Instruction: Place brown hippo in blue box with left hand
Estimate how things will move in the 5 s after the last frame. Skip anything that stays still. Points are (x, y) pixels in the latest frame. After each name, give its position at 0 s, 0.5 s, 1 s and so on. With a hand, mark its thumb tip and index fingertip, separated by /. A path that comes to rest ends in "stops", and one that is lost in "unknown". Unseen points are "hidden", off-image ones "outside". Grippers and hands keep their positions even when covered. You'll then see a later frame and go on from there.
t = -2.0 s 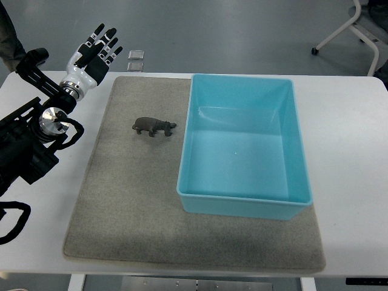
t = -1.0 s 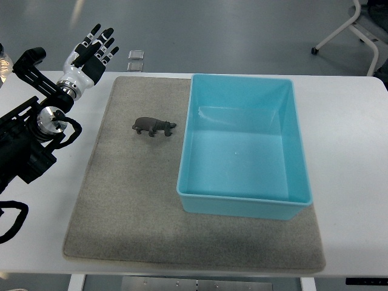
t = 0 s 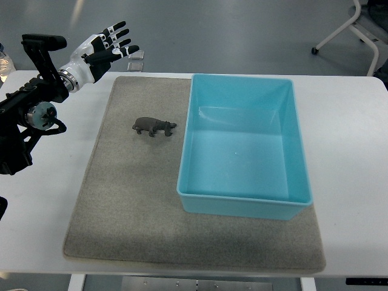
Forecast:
brown toy hippo: (153, 126) (153, 126) (153, 126) (153, 126) (153, 126) (153, 126) (153, 126) (153, 126) (154, 126) (155, 125) (162, 114)
black and white robot hand: (138, 47)/(125, 22) (161, 85)/(161, 45) (160, 112)/(173, 70) (155, 126)/(176, 86) (147, 135)/(175, 99) (143, 136)/(173, 102) (143, 137)/(172, 107) (145, 136)/(168, 115) (147, 135)/(165, 121) (149, 131)/(164, 121) (153, 119)/(170, 108)

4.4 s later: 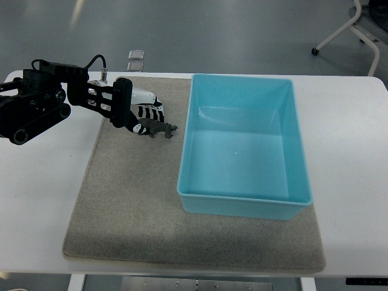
brown toy hippo: (155, 127) (159, 115) (183, 106) (207, 97) (223, 110) (227, 127) (226, 139) (225, 151) stops
black and white robot hand: (149, 133)/(163, 122) (150, 120)/(166, 110) (173, 112)/(191, 100) (195, 103)/(215, 90) (212, 116)/(232, 103) (215, 123)/(236, 108) (212, 120)/(235, 99) (210, 117)/(235, 90) (197, 95)/(218, 51) (180, 76)/(189, 22) (162, 48)/(150, 6)

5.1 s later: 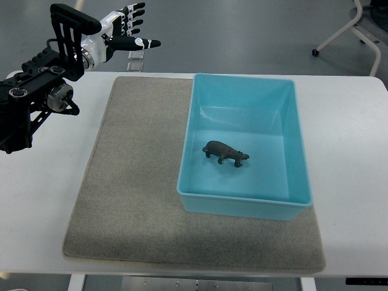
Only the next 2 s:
black and white robot hand: (160, 44)/(145, 4) (135, 23)/(114, 4) (125, 18)/(106, 12) (124, 17)/(114, 12) (125, 18)/(115, 13)

